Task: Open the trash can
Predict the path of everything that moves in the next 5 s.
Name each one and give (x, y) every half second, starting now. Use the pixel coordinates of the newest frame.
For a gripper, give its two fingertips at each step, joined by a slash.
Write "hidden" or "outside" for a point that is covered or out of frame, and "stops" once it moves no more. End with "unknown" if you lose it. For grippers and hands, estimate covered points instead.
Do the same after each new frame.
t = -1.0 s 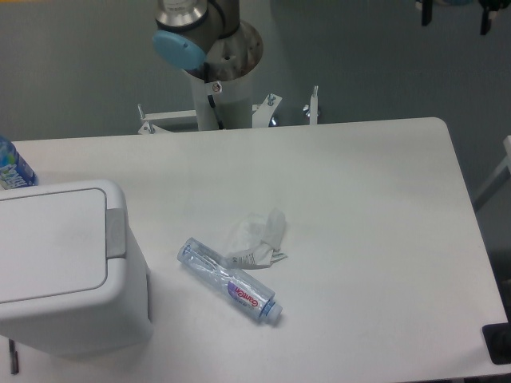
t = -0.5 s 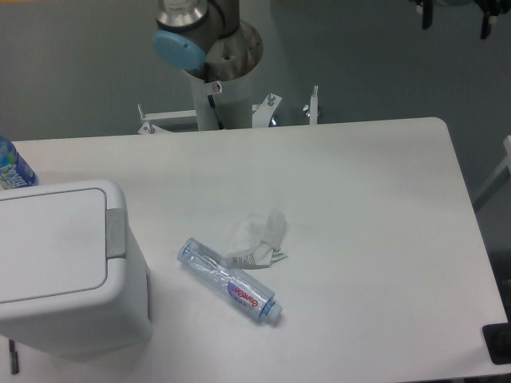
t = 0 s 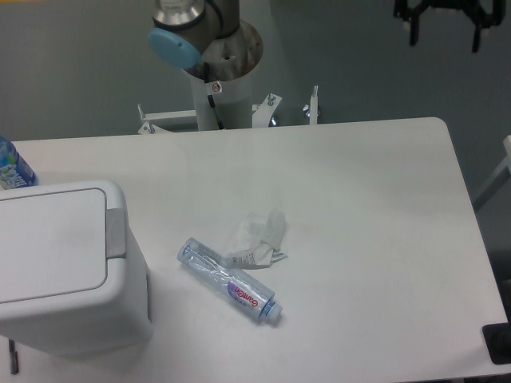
gripper: (467, 53)/(409, 48) (425, 88)/(364, 89) (340, 152)/(279, 152) (276, 199)/(214, 203) (223, 221)/(161, 225) (196, 228)/(135, 228) (187, 228)/(127, 229) (185, 232)/(125, 232) (183, 233)/(124, 233) (183, 234)/(124, 234) (185, 230)/(123, 229)

